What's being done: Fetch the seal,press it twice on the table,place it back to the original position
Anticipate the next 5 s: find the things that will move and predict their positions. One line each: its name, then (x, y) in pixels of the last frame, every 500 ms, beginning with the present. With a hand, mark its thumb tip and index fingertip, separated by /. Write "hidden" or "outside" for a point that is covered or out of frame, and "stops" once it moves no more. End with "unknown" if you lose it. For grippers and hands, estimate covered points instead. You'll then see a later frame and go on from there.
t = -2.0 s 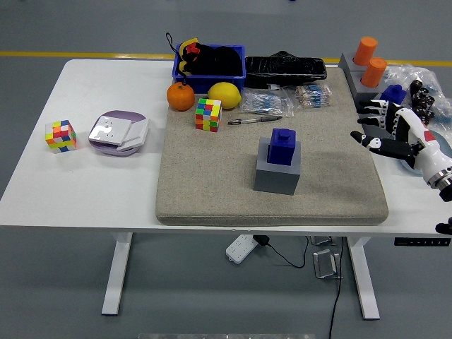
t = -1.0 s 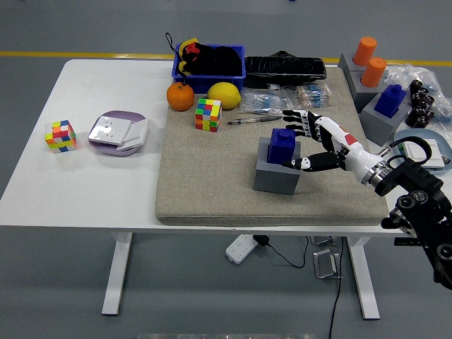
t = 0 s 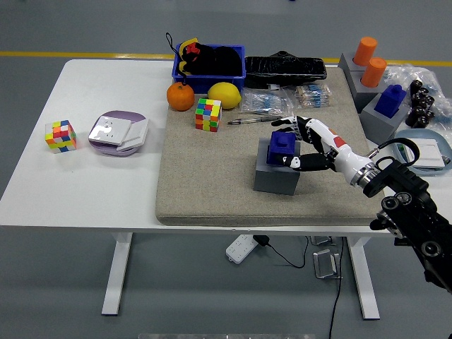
blue seal: (281, 150) (281, 149) (282, 148) (290, 138) (319, 130) (346, 145) (347, 157) (337, 150) (313, 133) (295, 141) (287, 144)
robot hand: (275, 156)/(273, 124) (276, 155)/(274, 124) (277, 152)/(276, 128) (285, 142)/(284, 118) (314, 135)/(315, 111) (341, 148)/(344, 125) (341, 159)/(345, 139) (331, 153)/(333, 132) (308, 137)/(309, 113) (290, 145)/(289, 121) (281, 148)/(281, 124)

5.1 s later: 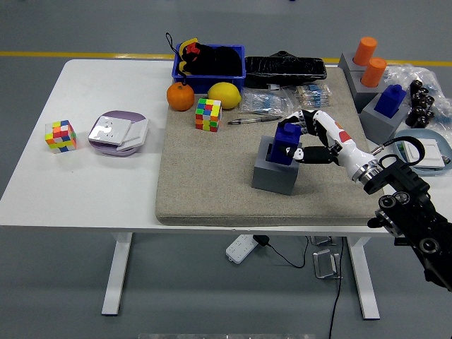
robot hand: (280, 148)/(280, 124) (275, 150)/(273, 127) (274, 152)/(272, 126) (273, 155)/(271, 122) (275, 159)/(276, 111) (298, 149)/(306, 100) (356, 129)/(376, 87) (423, 128)/(445, 90) (444, 136)/(451, 99) (448, 136)/(451, 99) (450, 135)/(451, 99)

